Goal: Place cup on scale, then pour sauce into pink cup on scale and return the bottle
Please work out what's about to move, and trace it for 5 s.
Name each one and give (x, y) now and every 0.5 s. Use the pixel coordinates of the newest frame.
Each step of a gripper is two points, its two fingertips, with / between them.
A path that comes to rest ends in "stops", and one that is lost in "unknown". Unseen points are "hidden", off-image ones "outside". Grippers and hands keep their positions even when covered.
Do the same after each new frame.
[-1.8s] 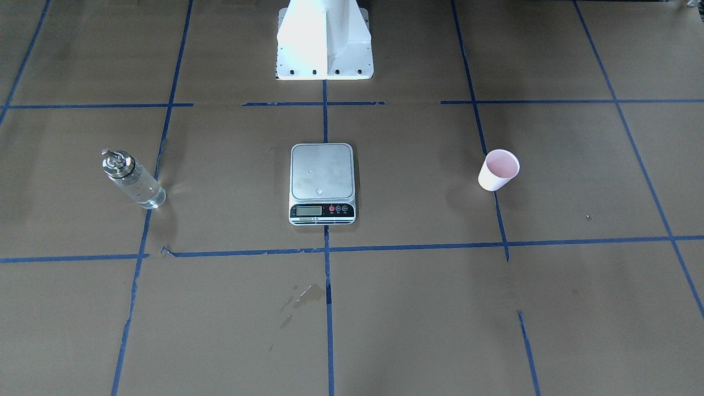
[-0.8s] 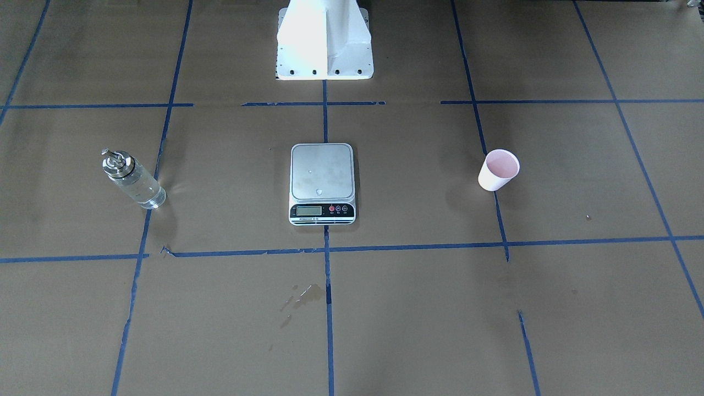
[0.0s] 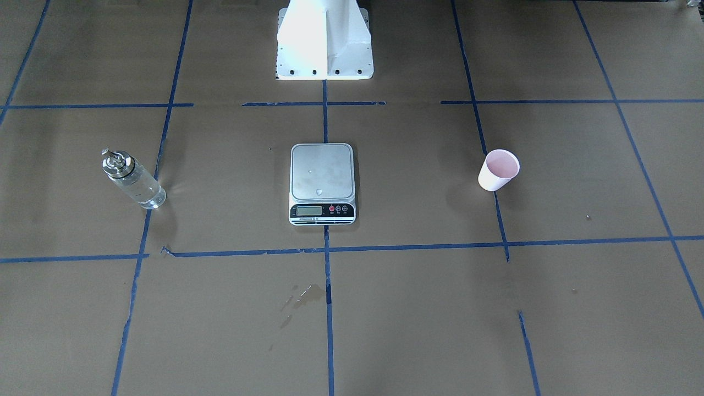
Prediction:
pink cup: (498, 171) (498, 171) (498, 171) (498, 171) (498, 171) (498, 171) (498, 171) (494, 171) (427, 167) (361, 163) (331, 159)
robot's left gripper: outside outside/(657, 176) (610, 188)/(569, 174) (565, 177)/(540, 173) (548, 175)/(529, 173) (537, 172)/(517, 170) (527, 169)/(508, 166) (516, 171)/(516, 170) (485, 180)/(484, 180) (384, 163)/(383, 163) (336, 153)/(336, 153)

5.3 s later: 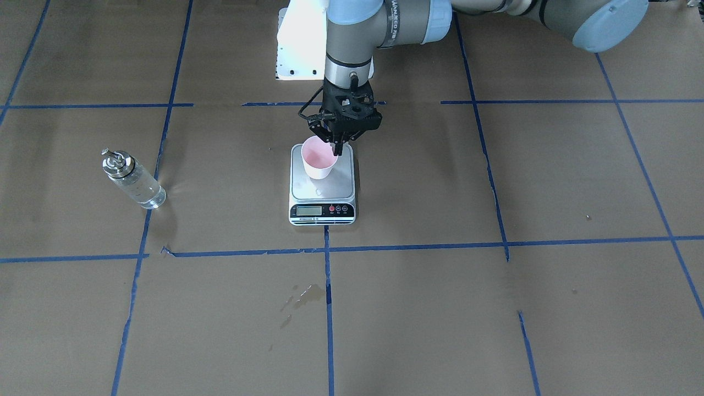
robot's left gripper: (336, 153)/(335, 153) (340, 154)/(340, 154) (346, 155)/(345, 156) (354, 148)/(331, 149) (426, 154)/(381, 148) (641, 200)/(582, 189) outside outside outside stops
robot's right gripper: outside outside outside outside outside outside (69, 108)/(22, 114) (133, 110)/(90, 116) (147, 141)/(107, 148) (164, 158)/(124, 166) (157, 166)/(115, 174)

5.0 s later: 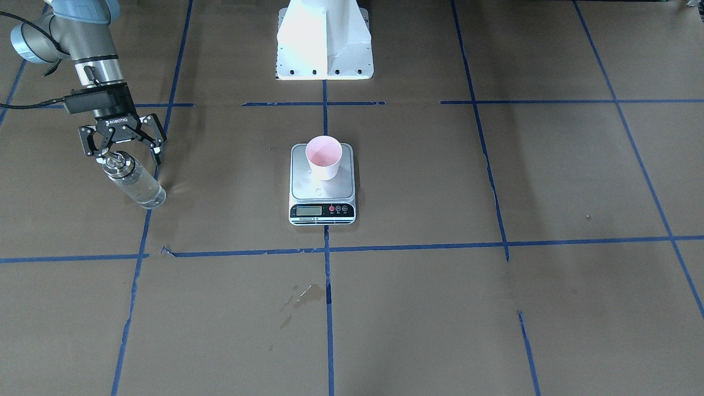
clear glass bottle with metal spout: (135, 181) (135, 182) (135, 182) (136, 179) (136, 173) (137, 166) (170, 165) (204, 164) (224, 164) (230, 166) (236, 167)
robot's right gripper: (157, 166)/(115, 174) (162, 177)/(119, 185) (160, 184)/(117, 190) (146, 189)/(115, 193) (146, 182)/(113, 188) (155, 173)/(119, 181) (163, 184)/(126, 190) (213, 183)/(180, 182) (245, 176)/(222, 172) (247, 180)/(231, 174) (248, 181)/(238, 174)

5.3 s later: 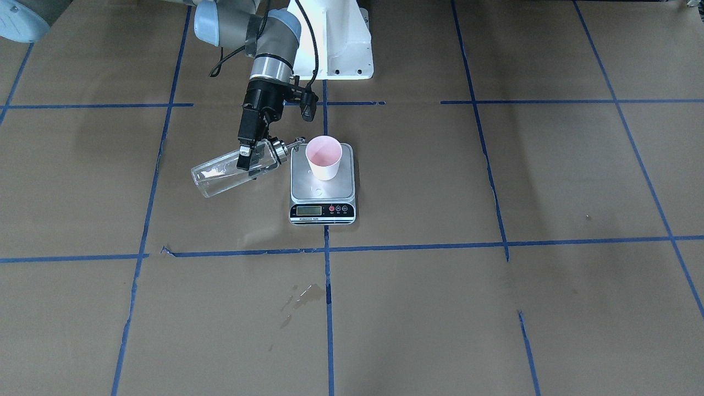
clear glass bottle with metal spout: (240, 167) (239, 165) (239, 163) (239, 161) (238, 161) (239, 160) (245, 157) (250, 149) (256, 140) (235, 142) (202, 148)
robot's right gripper: (249, 179)/(241, 171) (247, 176)/(245, 166) (246, 175)/(245, 164) (246, 175)/(245, 164) (245, 175)/(244, 165) (245, 175)/(244, 164) (258, 171)/(247, 161) (278, 168)/(252, 164) (275, 150)/(243, 150) (255, 152)/(222, 154) (215, 157)/(182, 160)

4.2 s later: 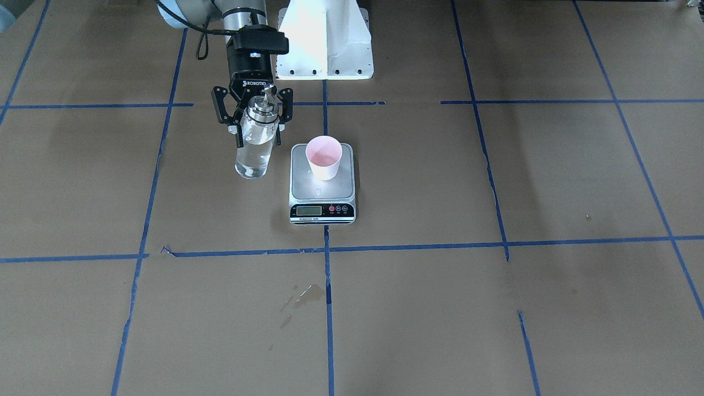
clear glass bottle with metal spout: (257, 137) (224, 144) (191, 150) (170, 155) (160, 159) (153, 162) (155, 163) stops
robot's right gripper: (273, 147)/(241, 149) (242, 154)/(209, 156) (203, 158)/(170, 161) (186, 164)/(154, 168) (172, 167)/(140, 170) (168, 170)/(137, 173) (169, 171)/(138, 174) (170, 171)/(140, 174) stops

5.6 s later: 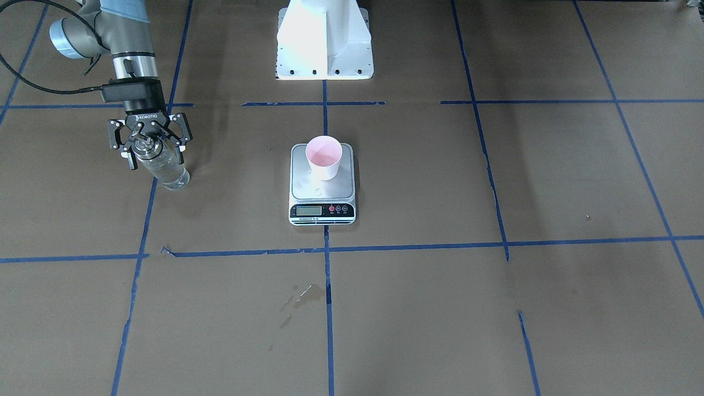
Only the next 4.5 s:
robot's right gripper: (179, 165)/(138, 170) (181, 164)/(138, 169) (183, 161)/(140, 166) (184, 154)/(143, 160) (172, 141)/(131, 148) (147, 133)/(105, 142) (77, 156)/(31, 165) outside outside outside

